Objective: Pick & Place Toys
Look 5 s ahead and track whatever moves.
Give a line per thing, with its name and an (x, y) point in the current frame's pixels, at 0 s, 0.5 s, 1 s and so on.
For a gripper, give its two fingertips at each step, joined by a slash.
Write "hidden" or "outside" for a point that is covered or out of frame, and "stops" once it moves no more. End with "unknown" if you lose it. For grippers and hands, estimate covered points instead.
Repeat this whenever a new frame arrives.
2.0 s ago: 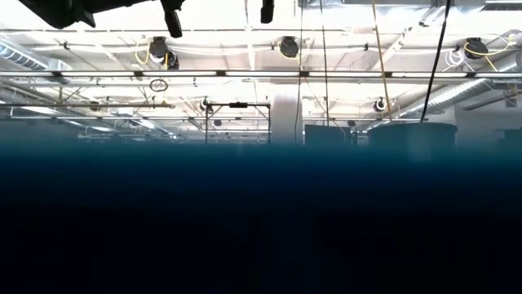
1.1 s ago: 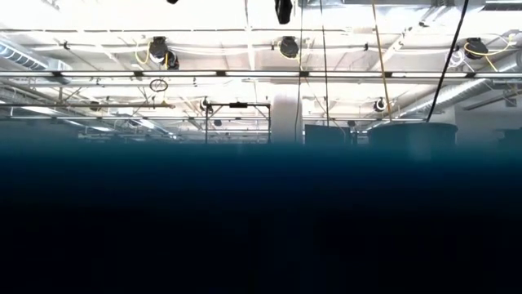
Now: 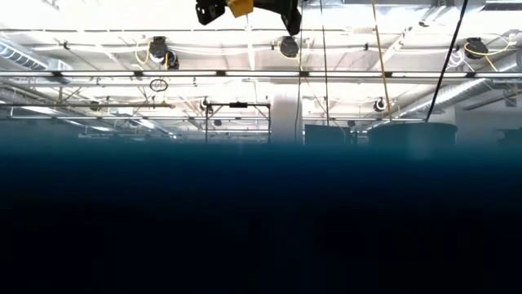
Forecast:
yellow toy block: (241, 6) (237, 2) hidden hidden hidden hidden (242, 0) (242, 0) (245, 1) (256, 11) (280, 33)
robot's right gripper: outside/(247, 15) outside/(247, 15) outside/(246, 18) outside/(244, 4) outside/(244, 17) outside/(240, 9) outside/(240, 3) outside/(240, 3) outside/(241, 6) outside outside/(264, 2)

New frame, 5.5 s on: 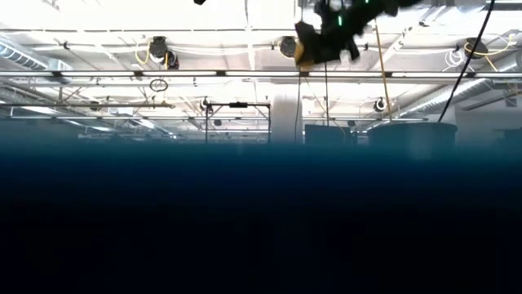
robot's right gripper: (301, 69)/(307, 71) (323, 112)/(331, 113) (320, 135)/(328, 136) (326, 145)/(334, 146) (322, 145)/(332, 146) (317, 121)/(327, 124) (306, 64)/(313, 74) (286, 34)/(288, 54) (290, 21)/(293, 44) stops

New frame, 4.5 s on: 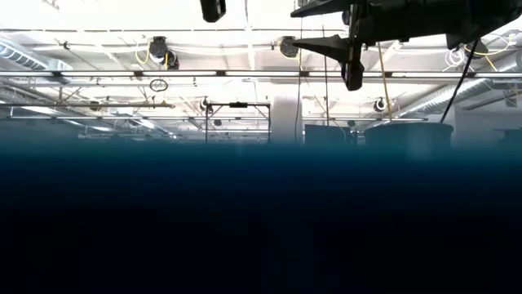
robot's left gripper: outside outside outside outside outside outside (198, 11)/outside stops
robot's right gripper: (290, 19)/(292, 42) (290, 19)/(292, 42) (290, 18)/(292, 42) (290, 12)/(291, 36) outside outside outside/(520, 110) outside outside outside outside

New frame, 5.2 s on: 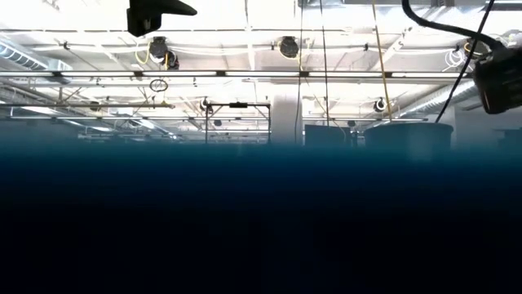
blue toy block: hidden hidden hidden hidden (374, 67) (330, 45) hidden hidden hidden hidden hidden
robot's left gripper: (197, 12)/outside (198, 13)/outside (198, 13)/outside (198, 13)/outside (199, 13)/outside (204, 18)/outside (209, 22)/outside (209, 21)/outside (217, 28)/outside (217, 34)/(217, 7) (217, 35)/(216, 7)
robot's right gripper: outside outside outside (505, 148)/(514, 161) (356, 53)/(361, 73) (315, 34)/(320, 46) (299, 57)/(304, 62) (316, 115)/(321, 116) (323, 139)/(325, 139) (330, 156)/(331, 157) (324, 151)/(324, 153)

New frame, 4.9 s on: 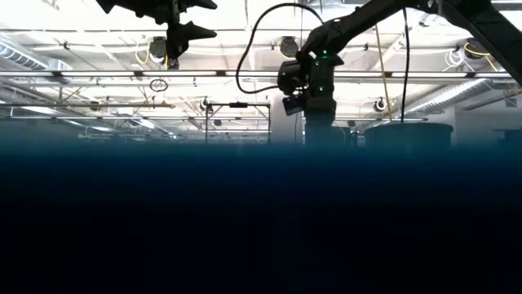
robot's left gripper: (217, 34)/(217, 7) (216, 35)/(216, 8) (216, 35)/(216, 8) (216, 35)/(216, 8) (216, 35)/(217, 7) (221, 24)/outside outside outside outside outside outside
robot's right gripper: (323, 148)/(322, 150) (330, 165)/(329, 166) (330, 173)/(329, 174) (325, 173)/(324, 173) (322, 160)/(320, 161) (303, 75)/(307, 79) (283, 10)/(291, 27) (263, 10)/(270, 39) (316, 2)/(318, 46) outside/(498, 13) outside

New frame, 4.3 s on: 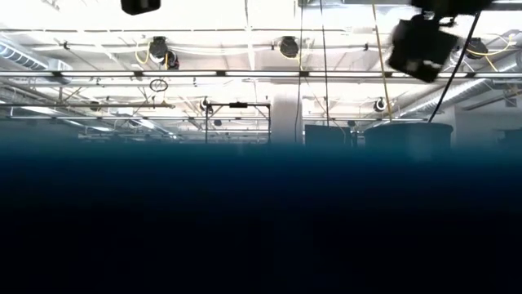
robot's right gripper: outside/(402, 51) outside outside outside outside outside outside outside outside (453, 102)/(423, 112) outside

